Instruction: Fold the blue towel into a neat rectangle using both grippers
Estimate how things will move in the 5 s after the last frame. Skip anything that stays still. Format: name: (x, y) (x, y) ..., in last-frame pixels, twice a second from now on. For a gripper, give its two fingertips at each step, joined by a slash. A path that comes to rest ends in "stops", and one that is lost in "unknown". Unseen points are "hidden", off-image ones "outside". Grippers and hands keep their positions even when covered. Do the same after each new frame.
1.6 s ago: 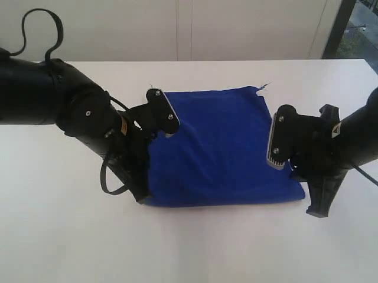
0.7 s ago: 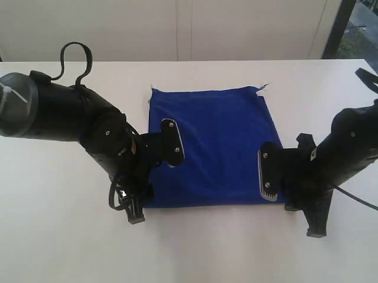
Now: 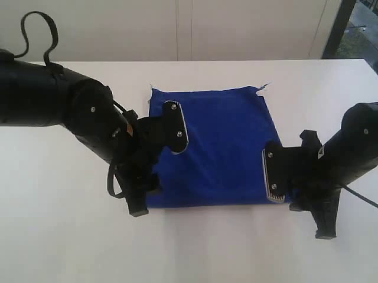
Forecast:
blue towel: (216, 149) (216, 149) (216, 149) (216, 149) (216, 149) (215, 162) (216, 182) (219, 184) (222, 173) (222, 168) (219, 162)
robot's left gripper: (172, 140)/(184, 174) (176, 152)/(186, 186) (176, 158)/(186, 191) (176, 164)/(183, 198) (178, 180)/(181, 195) (170, 197)/(171, 201) (167, 226)/(167, 231) (162, 196)/(163, 201) (163, 137)/(164, 141) (168, 122)/(169, 126) (174, 107)/(175, 111)
robot's right gripper: (296, 227)/(293, 203) (298, 238)/(293, 213) (293, 223)/(290, 199) (293, 227)/(289, 204) (292, 224)/(290, 213) (293, 227)/(293, 226) (315, 267)/(315, 266) (333, 244)/(333, 243) (320, 172)/(321, 170) (300, 160)/(300, 159) (300, 135)/(300, 134)

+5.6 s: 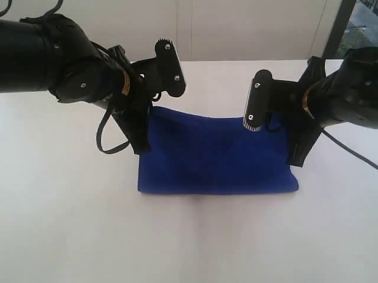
robot's left gripper: (174, 88)/(176, 92) (179, 92)/(181, 96) (184, 94)/(186, 98) (180, 87)/(190, 109) (169, 96)/(181, 116) (146, 87)/(148, 88) (150, 117)/(152, 117) (150, 119)/(152, 120) (149, 121)/(151, 122) stops
robot's right gripper: (289, 137)/(289, 136) (287, 130)/(288, 129) (280, 135)/(280, 134) (278, 141)/(281, 128) (281, 140)/(288, 130) (300, 132)/(301, 132) (282, 136)/(282, 136) (270, 143)/(270, 143) (276, 132)/(276, 132) (267, 159)/(267, 159) (275, 167)/(276, 167)

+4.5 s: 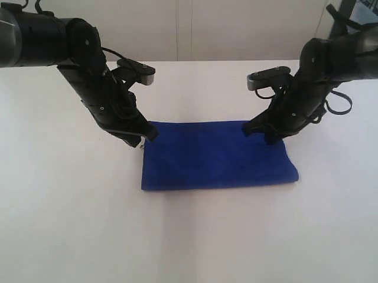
robot's left gripper: (149, 123)/(151, 124) (149, 123)/(151, 124) (149, 123)/(151, 124) (149, 123)/(151, 123) (140, 110)/(143, 110) (122, 149)/(124, 149) (122, 147)/(124, 147) (122, 147)/(124, 147) (115, 145)/(117, 145) (69, 126)/(72, 127) outside
robot's right gripper: (267, 159)/(267, 159) (275, 167)/(276, 167) (275, 140)/(275, 140) (269, 147)/(270, 147) (287, 128)/(287, 128) (300, 172)/(300, 172) (302, 191)/(302, 191) (299, 198)/(299, 198) (310, 181)/(310, 181) (355, 173)/(355, 173) outside

